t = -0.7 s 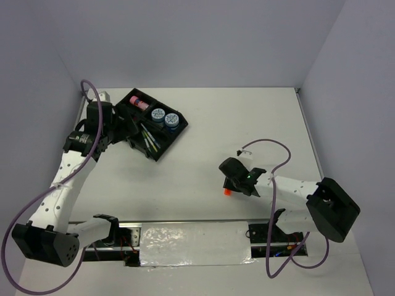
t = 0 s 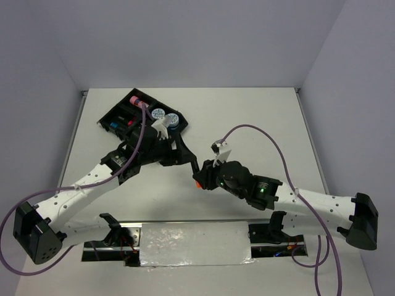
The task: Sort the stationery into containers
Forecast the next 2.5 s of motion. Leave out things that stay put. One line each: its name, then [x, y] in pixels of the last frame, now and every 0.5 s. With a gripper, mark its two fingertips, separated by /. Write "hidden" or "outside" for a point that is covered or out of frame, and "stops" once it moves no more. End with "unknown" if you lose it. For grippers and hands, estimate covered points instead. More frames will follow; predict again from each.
black highlighter with orange cap: [196, 174] [191, 170] [128, 119] [117, 123] [116, 127] [116, 127]
robot's left gripper: [182, 158]/[196, 157] [192, 159]/[194, 158] [123, 111]/[125, 109] [105, 117]/[115, 108] [101, 113]/[119, 101] [96, 150]/[118, 145]
robot's right gripper: [194, 175]/[199, 172] [185, 173]/[199, 166] [209, 166]/[228, 163] [215, 171]/[235, 167] [229, 159]/[251, 156] [277, 149]/[300, 149]

